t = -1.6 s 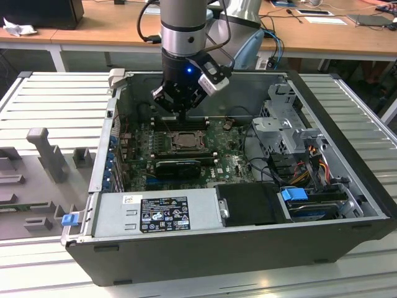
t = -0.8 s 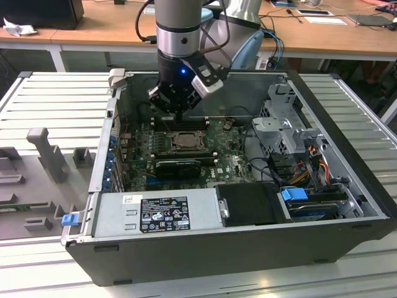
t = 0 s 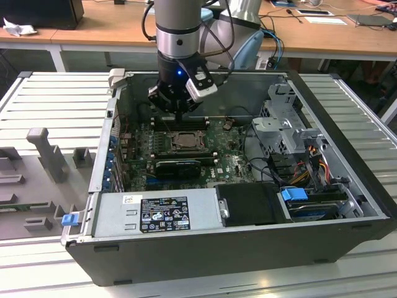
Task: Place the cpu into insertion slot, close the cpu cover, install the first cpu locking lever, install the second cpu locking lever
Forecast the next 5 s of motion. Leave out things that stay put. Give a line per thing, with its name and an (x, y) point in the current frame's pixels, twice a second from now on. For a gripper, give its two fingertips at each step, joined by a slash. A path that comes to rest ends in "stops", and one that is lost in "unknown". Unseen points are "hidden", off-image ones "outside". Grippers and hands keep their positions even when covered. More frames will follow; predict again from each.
first metal cpu locking lever: (164, 123) (164, 123) (164, 123) (164, 123) (164, 123) (164, 123) (164, 123) (165, 122) (166, 121) (176, 123) (182, 125)
gripper: (179, 125)/(178, 125) (173, 125)/(173, 125) (170, 125)/(170, 125) (165, 125)/(164, 125) (159, 123)/(159, 123) (155, 121)/(154, 121) (154, 119)/(154, 119) (157, 118)/(157, 118) (159, 118)/(158, 118) (162, 118)/(162, 118) (175, 119)/(175, 119)

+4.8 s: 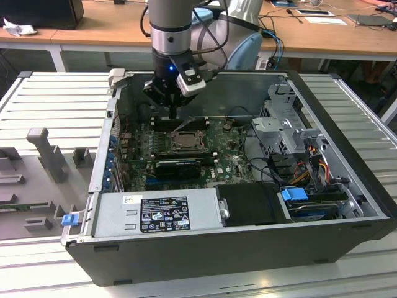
gripper: (172, 119)/(172, 119) (177, 119)/(177, 119) (179, 117)/(179, 117) (183, 120)/(182, 120) (185, 122)/(185, 122) (187, 123)/(187, 123) (190, 126)/(190, 126) (191, 128)/(191, 128) stops

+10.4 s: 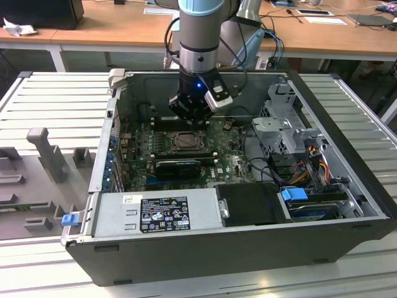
gripper: (194, 131)/(194, 131) (195, 128)/(195, 128) (195, 128)/(195, 128) (195, 130)/(195, 130) (196, 125)/(195, 125) (196, 126)/(196, 126) (196, 130)/(196, 130) (197, 136)/(197, 136) (197, 140)/(197, 140) (198, 143)/(197, 143) (198, 147)/(197, 147)

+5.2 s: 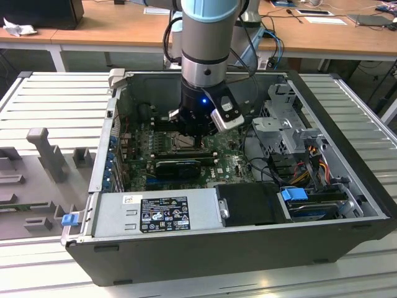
gripper: (197, 147)/(197, 147) (190, 145)/(189, 145) (184, 147)/(183, 147) (181, 147)/(180, 147) (179, 151)/(178, 151) (175, 152)/(175, 152) (173, 152)/(173, 152) (172, 152)/(172, 152) (172, 152)/(172, 152) (170, 151)/(170, 151) (170, 144)/(170, 144)

